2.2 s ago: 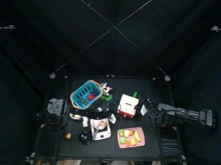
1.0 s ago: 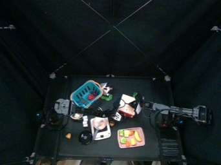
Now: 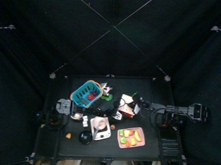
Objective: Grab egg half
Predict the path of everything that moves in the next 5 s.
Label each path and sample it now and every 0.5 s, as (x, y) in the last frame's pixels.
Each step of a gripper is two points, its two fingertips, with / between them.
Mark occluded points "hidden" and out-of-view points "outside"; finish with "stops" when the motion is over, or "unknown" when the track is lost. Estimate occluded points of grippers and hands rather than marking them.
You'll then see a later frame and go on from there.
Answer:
red-fronted wooden drawer: (127, 110) (127, 110) (127, 110) (125, 113) (123, 115) stops
robot's left gripper: (124, 113)/(128, 116) (125, 114)/(128, 116) (123, 117)/(126, 119) (120, 120)/(124, 122) (118, 123)/(121, 125) (117, 124)/(120, 126) (117, 124)/(120, 127) (116, 123)/(120, 126) (118, 112)/(121, 117) (114, 109)/(116, 114) (106, 105)/(109, 110)
robot's right gripper: (128, 106)/(129, 105) (128, 106)/(129, 105) (128, 106)/(129, 105) (129, 106)/(129, 105) (129, 106)/(129, 105) (129, 106)/(129, 105) (129, 106)/(130, 105) (130, 106)/(130, 105) (128, 106)/(129, 105) (125, 112)/(126, 111) (122, 116)/(122, 114)

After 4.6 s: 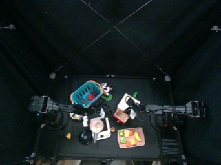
robot's left gripper: (112, 107)/(115, 112) (105, 105)/(107, 110) (100, 103)/(102, 109) (99, 103)/(101, 109) (99, 103)/(101, 109) (99, 103)/(101, 109) (97, 104)/(99, 110) (97, 113)/(96, 120) (97, 119)/(94, 127) (100, 120)/(97, 127) (100, 123)/(95, 128)
robot's right gripper: (124, 113)/(124, 112) (122, 116)/(122, 115) (121, 117)/(121, 116) (119, 120)/(121, 116) (117, 121)/(119, 117) (118, 123)/(120, 119) (118, 121)/(119, 117) (117, 118)/(118, 114) (113, 116)/(115, 113) (113, 114)/(114, 110) (113, 114)/(115, 110)

